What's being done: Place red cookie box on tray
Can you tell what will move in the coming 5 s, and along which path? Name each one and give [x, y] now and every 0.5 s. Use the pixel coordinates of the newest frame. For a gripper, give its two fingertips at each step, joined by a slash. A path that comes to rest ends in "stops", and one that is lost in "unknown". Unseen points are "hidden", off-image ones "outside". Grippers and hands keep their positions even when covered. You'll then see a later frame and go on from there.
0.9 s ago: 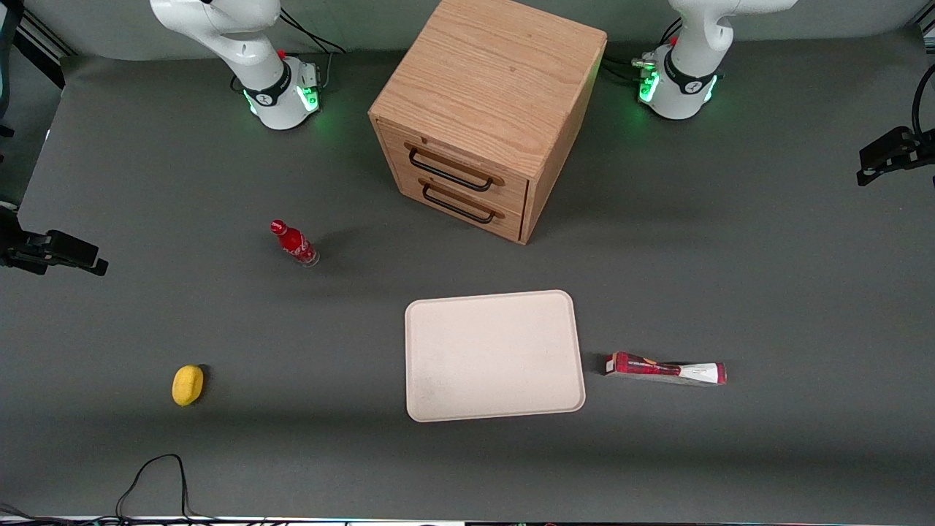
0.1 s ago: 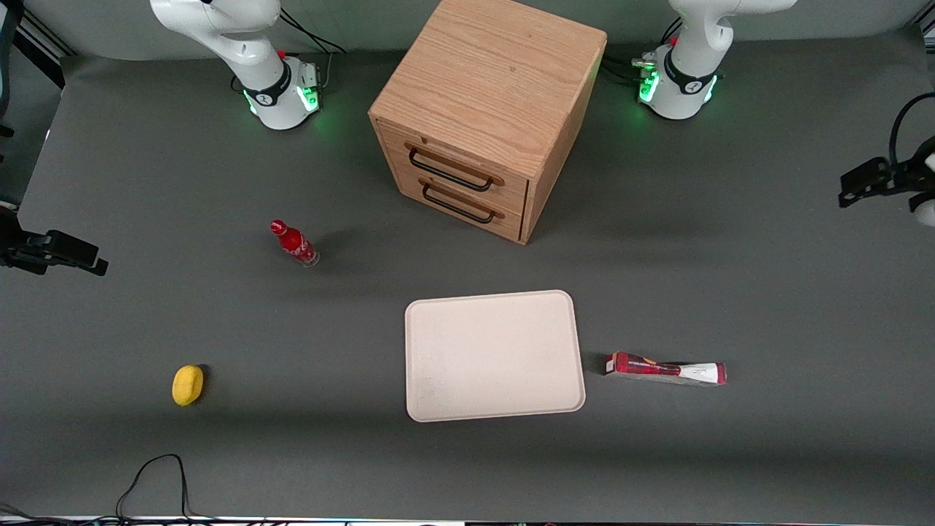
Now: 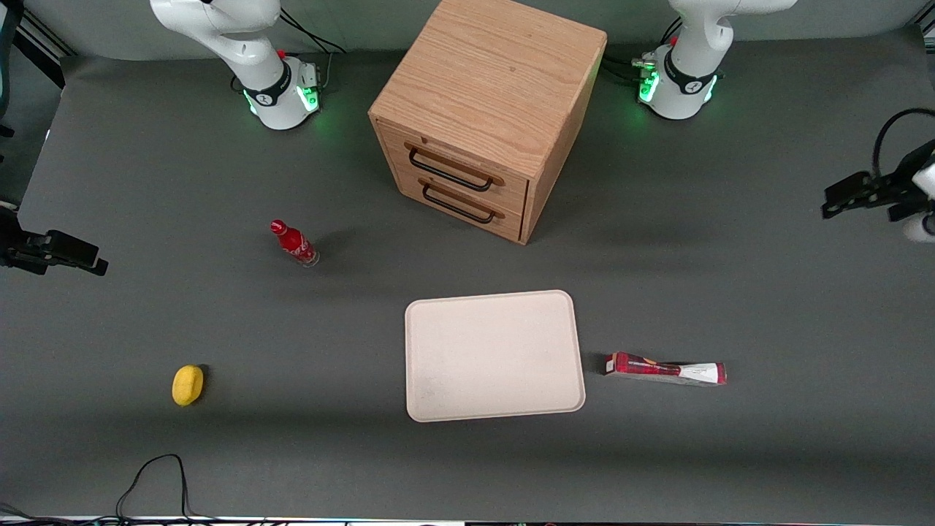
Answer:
red cookie box: [666, 370] [666, 370] [666, 370] [666, 370] [666, 370] [673, 369] [685, 366] [679, 348] [622, 325] [568, 332] [555, 346]
gripper: [829, 211]/[892, 214] [759, 292]/[803, 268] [709, 368]/[727, 322] [686, 393]/[689, 348] [673, 387]/[673, 357] [668, 375]/[668, 373] [675, 380]/[676, 379] [702, 345]/[703, 344] [613, 319]/[614, 319] [551, 334]/[553, 334] [554, 342]/[555, 342]

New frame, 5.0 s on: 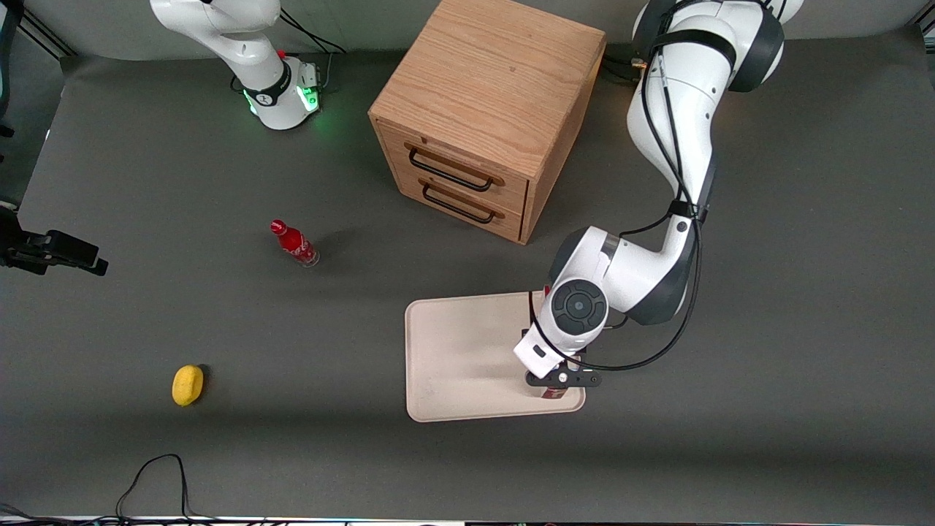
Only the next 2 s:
gripper: [554, 341]/[555, 341] [555, 347]/[556, 347] [555, 359]/[588, 356] [652, 324]/[708, 323] [771, 235]/[832, 231]

